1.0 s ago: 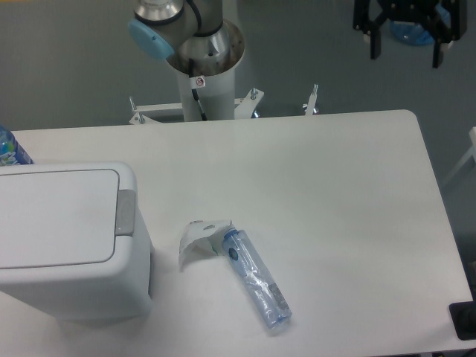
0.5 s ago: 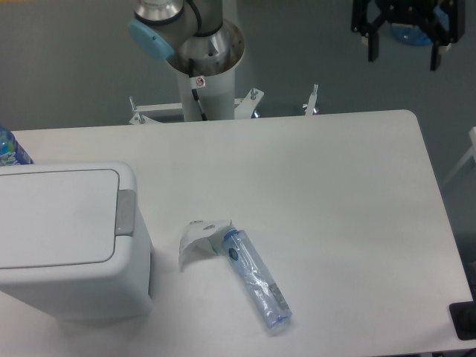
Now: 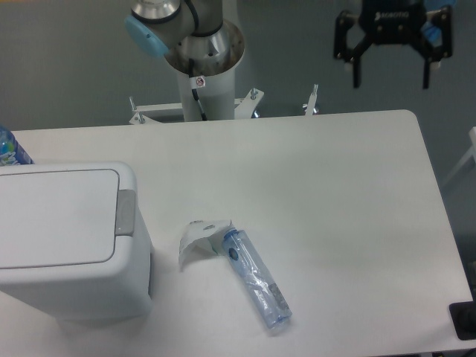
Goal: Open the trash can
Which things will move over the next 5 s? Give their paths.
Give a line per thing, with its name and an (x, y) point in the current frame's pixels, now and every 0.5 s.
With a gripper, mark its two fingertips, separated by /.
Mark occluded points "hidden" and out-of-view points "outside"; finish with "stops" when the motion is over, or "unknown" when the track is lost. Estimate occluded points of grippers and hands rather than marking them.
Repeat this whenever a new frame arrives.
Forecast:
gripper: (427, 85)/(362, 85) (374, 123)/(309, 129) (318, 141)/(256, 148) (263, 174)/(202, 177) (226, 194)/(166, 193) (200, 212)/(140, 209) (190, 214)/(131, 210) stops

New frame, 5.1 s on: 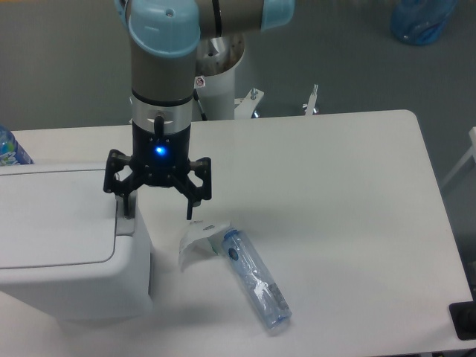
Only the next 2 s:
white trash can lid: (57, 218) (57, 218) (46, 216) (28, 214) (10, 211)

